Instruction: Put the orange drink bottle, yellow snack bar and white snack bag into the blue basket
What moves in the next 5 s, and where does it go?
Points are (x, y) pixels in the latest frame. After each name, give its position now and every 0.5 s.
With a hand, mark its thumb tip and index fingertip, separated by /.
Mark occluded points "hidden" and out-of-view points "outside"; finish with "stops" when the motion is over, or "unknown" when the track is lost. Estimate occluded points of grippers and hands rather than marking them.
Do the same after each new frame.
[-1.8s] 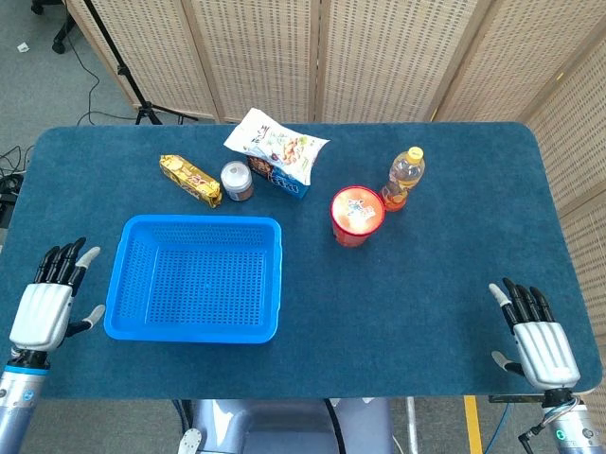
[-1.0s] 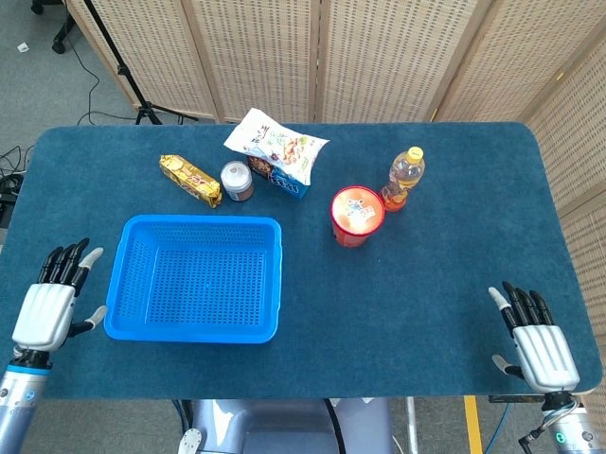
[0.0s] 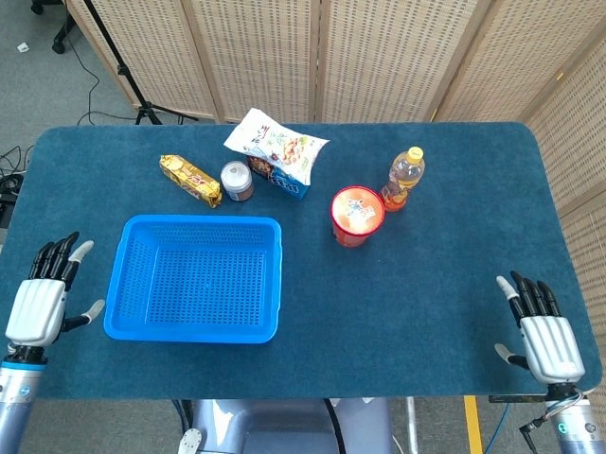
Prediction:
left robot hand: (101, 303)/(91, 244) (103, 300)/(95, 242) (100, 295)/(90, 237) (101, 295)/(91, 237) (103, 297)/(93, 239) (106, 299)/(100, 242) (109, 300)/(104, 244) (113, 303)/(108, 246) (116, 305)/(112, 248) (118, 307)/(116, 250) (120, 308)/(119, 252)
right robot hand: (498, 347)/(500, 279) (475, 300)/(480, 232) (444, 256)/(445, 190) (427, 225)/(430, 156) (412, 217)/(417, 147) (403, 211)/(419, 144) (404, 197)/(430, 135) (403, 193)/(433, 138) (399, 191)/(427, 140) (394, 190)/(415, 145) (394, 189)/(406, 154)

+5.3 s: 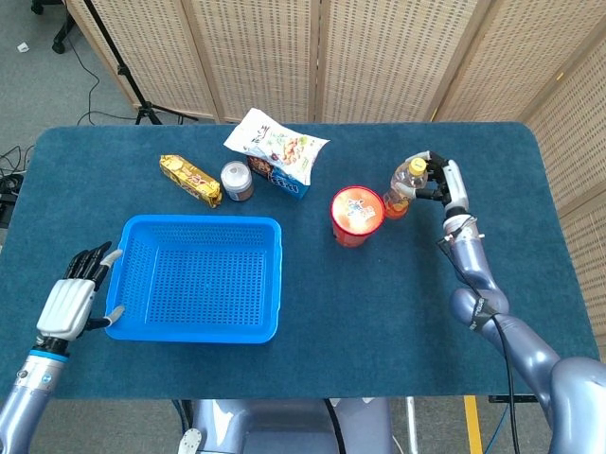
orange drink bottle: (404, 188) (404, 180) (406, 189) (391, 207) (363, 227) (333, 248) (297, 262) (266, 278) (248, 290) (243, 299) (241, 304)
left robot hand: (121, 308)/(120, 253) (124, 312)/(124, 256) (129, 318)/(133, 262) (132, 321)/(138, 266) (134, 321)/(142, 270) (135, 317)/(146, 272) stops
right robot hand: (398, 186)/(408, 159) (397, 180)/(406, 150) (397, 194)/(405, 159) (381, 216)/(389, 177) (352, 238)/(359, 197) (321, 258)/(328, 218) (286, 273)/(290, 233) (252, 289)/(256, 250) (235, 301)/(238, 262) (230, 308)/(233, 270) (229, 314)/(229, 265)

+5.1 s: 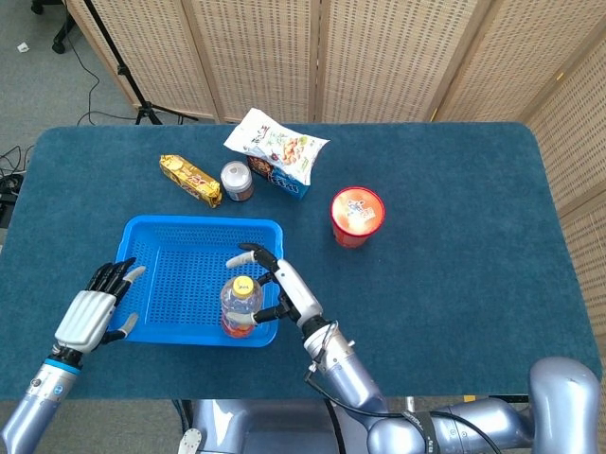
left robot hand: (134, 316)/(143, 270) (134, 319)/(142, 268) (133, 322)/(139, 266) (130, 317)/(134, 261) (131, 316)/(134, 259) (131, 309)/(134, 254) (133, 269)/(139, 211) (142, 233)/(155, 177) (148, 211)/(165, 159) (156, 202)/(176, 154) (184, 208)/(206, 164)
right robot hand: (229, 316)/(228, 264) (235, 313)/(238, 248) (251, 305)/(259, 228) (346, 276)/(361, 200) (472, 275)/(494, 202) (523, 304)/(544, 241) (531, 303)/(556, 240) (540, 301)/(567, 238) (545, 299)/(574, 237) (552, 298)/(584, 236) (562, 297)/(597, 236)

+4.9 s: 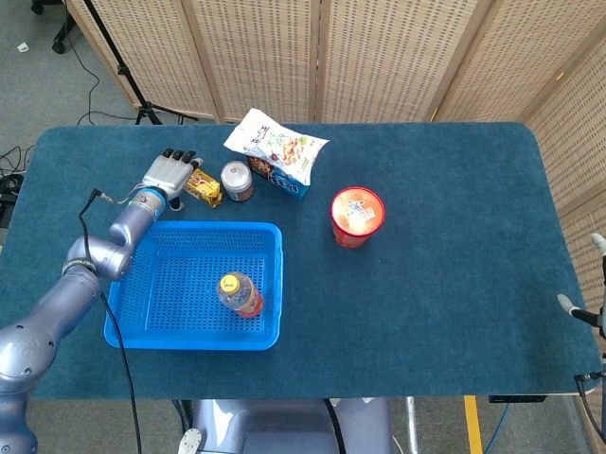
yellow snack bar: (190, 181) (190, 181) (187, 183) (183, 188) (178, 189) (176, 181) (169, 165) (176, 161) (195, 197) (201, 234) (194, 255)
left robot hand: (178, 207)/(200, 161) (186, 209)/(207, 169) (185, 209)/(204, 175) (183, 209)/(200, 182) (179, 210)/(197, 183) (177, 201)/(195, 175) (169, 186)/(187, 157) (173, 181)/(193, 150) (187, 219)/(211, 192) (191, 254)/(218, 230) (182, 275)/(210, 249)
right robot hand: (561, 297)/(595, 236) (562, 297)/(599, 236) (562, 297)/(599, 236) (562, 297)/(599, 236) (560, 297)/(598, 235) (559, 297)/(596, 235) (558, 296)/(596, 234) (554, 297)/(590, 235) (547, 298)/(581, 236) stops

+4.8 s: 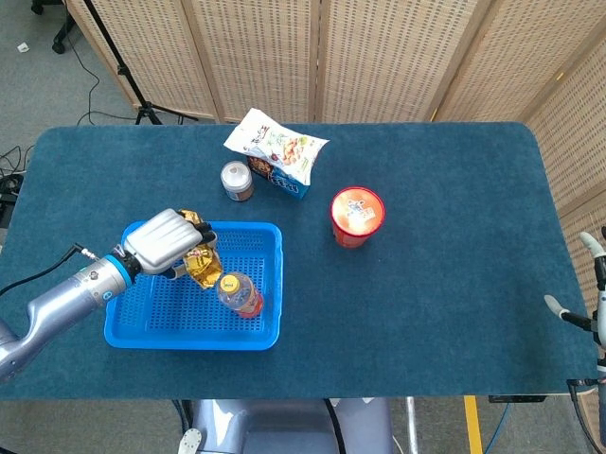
yellow snack bar: (197, 249) (193, 266) (202, 289) (199, 296) stops
left robot hand: (187, 269)/(214, 243) (174, 282)/(206, 253) (160, 289)/(204, 246) (153, 274)/(191, 219) (149, 261)/(162, 199) (174, 222)/(189, 160) (204, 184)/(223, 123) (222, 170)/(240, 113) (243, 168)/(264, 112) (260, 172)/(281, 118) (264, 173)/(282, 132)
right robot hand: (547, 298)/(582, 236) (545, 298)/(579, 236) (544, 298)/(578, 236) (540, 299)/(572, 237) (534, 300)/(563, 239) (535, 300)/(564, 239) (537, 299)/(568, 238) (541, 298)/(573, 238) (543, 298)/(576, 237) (545, 297)/(579, 237) (546, 296)/(581, 236)

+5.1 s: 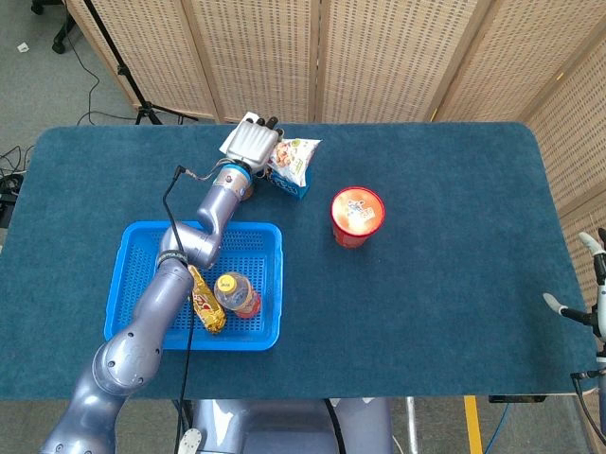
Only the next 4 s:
white snack bag: (271, 149) (260, 141) (250, 120) (229, 145) (205, 205) (179, 258) (187, 293) stops
left robot hand: (264, 173)/(281, 135) (254, 158)/(269, 123) (241, 138)/(257, 102) (222, 158)/(240, 124) (194, 217)/(217, 180) (170, 268)/(195, 234) (162, 280)/(186, 244) (142, 271)/(156, 224) (120, 273)/(123, 225)
right robot hand: (546, 296)/(581, 236) (543, 297)/(578, 236) (539, 298)/(573, 236) (528, 301)/(558, 238) (526, 302)/(556, 238) (527, 301)/(559, 237) (526, 301)/(556, 237) (523, 302)/(552, 239) (518, 305)/(539, 242)

